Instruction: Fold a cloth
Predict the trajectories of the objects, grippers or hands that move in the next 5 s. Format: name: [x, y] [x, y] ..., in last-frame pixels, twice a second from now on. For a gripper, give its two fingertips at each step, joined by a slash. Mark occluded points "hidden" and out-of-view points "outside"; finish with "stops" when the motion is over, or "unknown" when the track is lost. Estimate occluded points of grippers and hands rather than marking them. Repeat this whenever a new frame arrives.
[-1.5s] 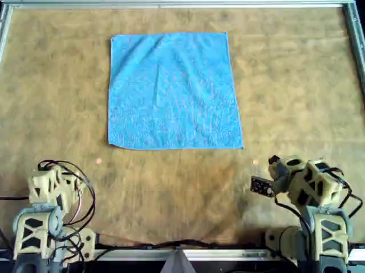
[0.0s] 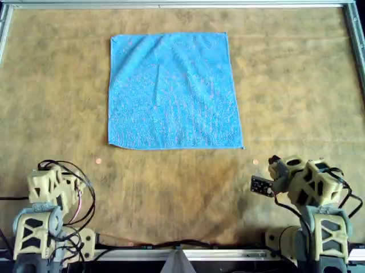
left gripper: [73, 175]/[71, 177] [74, 174]/[71, 176] [75, 172]/[72, 175] [78, 167]/[75, 171] [90, 151]/[86, 159] [94, 144]/[90, 156] [108, 142]/[105, 153] [117, 134]/[114, 147] stops
right gripper: [273, 156]/[270, 160] [273, 153]/[269, 160] [273, 151]/[269, 159] [271, 148]/[267, 159] [265, 148]/[262, 159] [259, 146]/[257, 157] [250, 143]/[252, 153] [239, 140]/[243, 149] [236, 135]/[241, 146] [233, 130]/[239, 142] [236, 131]/[238, 139]

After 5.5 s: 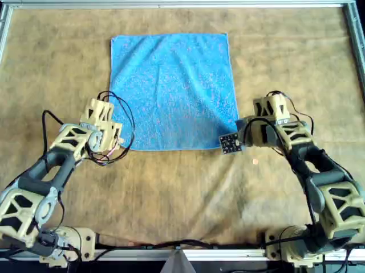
blue cloth: [173, 93] [173, 93] [174, 94] [176, 95] [177, 92] [176, 85] [176, 77] stops
left gripper: [116, 140]/[114, 143] [116, 140]/[114, 143] [117, 136]/[115, 138] [118, 131]/[116, 134] [118, 118]/[117, 121] [118, 92]/[117, 95] [118, 67]/[116, 69] [119, 59]/[118, 65] [119, 54]/[119, 66] [118, 52]/[118, 67] [117, 54]/[117, 70]
right gripper: [237, 135]/[238, 139] [237, 135]/[238, 139] [235, 132]/[236, 135] [234, 128]/[234, 132] [232, 115]/[232, 119] [231, 86]/[230, 89] [230, 56]/[227, 60] [231, 53]/[228, 58] [235, 51]/[233, 59] [237, 53]/[234, 62] [239, 59]/[237, 68]

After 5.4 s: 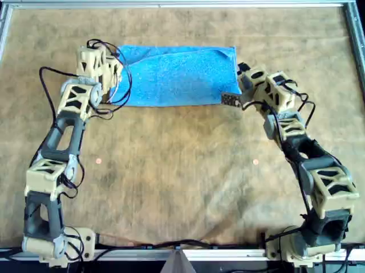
left gripper: [116, 55]/[116, 72] [117, 59]/[116, 74] [112, 86]/[109, 100] [97, 90]/[95, 101] [72, 118]/[70, 128] [73, 144]/[71, 152] [79, 160]/[76, 167] [79, 160]/[76, 167] [80, 139]/[78, 147] [94, 111]/[92, 121] [115, 94]/[112, 106]
right gripper: [241, 63]/[238, 73] [242, 65]/[240, 75] [248, 77]/[246, 86] [262, 97]/[259, 107] [274, 113]/[269, 120] [285, 115]/[278, 121] [285, 117]/[278, 123] [280, 121]/[274, 128] [268, 121]/[265, 129] [243, 105]/[243, 114] [238, 95]/[240, 105]

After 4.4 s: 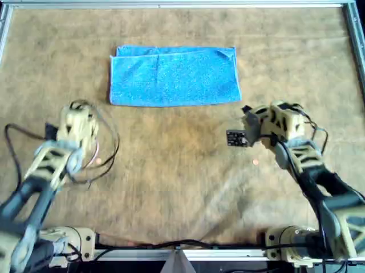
blue cloth: [175, 76] [175, 76] [175, 76] [175, 76] [175, 76] [176, 84] [177, 96] [177, 107] [175, 113] stops
left gripper: [89, 115]/[87, 125] [114, 96]/[112, 107] [118, 89]/[115, 102] [119, 89]/[116, 100] [117, 93]/[115, 99] [115, 103]/[114, 106] [114, 114]/[113, 118] [113, 126]/[111, 129] [111, 133]/[108, 140] [96, 130]/[96, 142] [84, 135]/[84, 147]
right gripper: [244, 107]/[244, 117] [239, 97]/[241, 106] [234, 89]/[237, 100] [232, 89]/[235, 99] [234, 95]/[236, 100] [237, 104]/[238, 108] [239, 116]/[240, 120] [242, 128]/[242, 131] [242, 131]/[245, 139] [252, 135]/[253, 147] [260, 141]/[258, 151]

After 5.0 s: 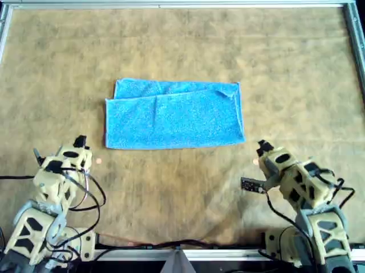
blue cloth: [175, 115] [175, 115] [175, 115] [174, 115] [174, 115] [174, 115] [162, 112] [148, 110] [144, 111] [142, 112] [141, 113]
right gripper: [260, 141]/[258, 151] [251, 141]/[252, 151] [243, 137]/[246, 147] [239, 133]/[241, 141] [235, 132]/[236, 137] [230, 130]/[231, 133] [187, 112]/[187, 115] [142, 104]/[142, 108] [133, 109]/[134, 114] [129, 115]/[132, 122] [147, 115]/[152, 124]

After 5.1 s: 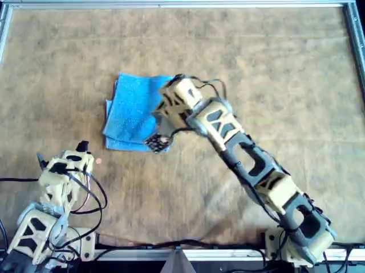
left gripper: [86, 141]/[86, 152] [72, 139]/[72, 150] [64, 139]/[64, 150] [65, 141]/[64, 151] [66, 146]/[65, 154] [68, 150]/[66, 156] [67, 156]/[65, 161] [66, 163]/[63, 167] [64, 169]/[62, 172] stops
right gripper: [153, 114]/[158, 123] [214, 89]/[218, 99] [258, 93]/[261, 102] [273, 122]/[274, 130] [282, 125]/[280, 131] [291, 129]/[286, 132] [292, 136]/[287, 138] [291, 144]/[286, 146] [290, 151]/[286, 154] stops

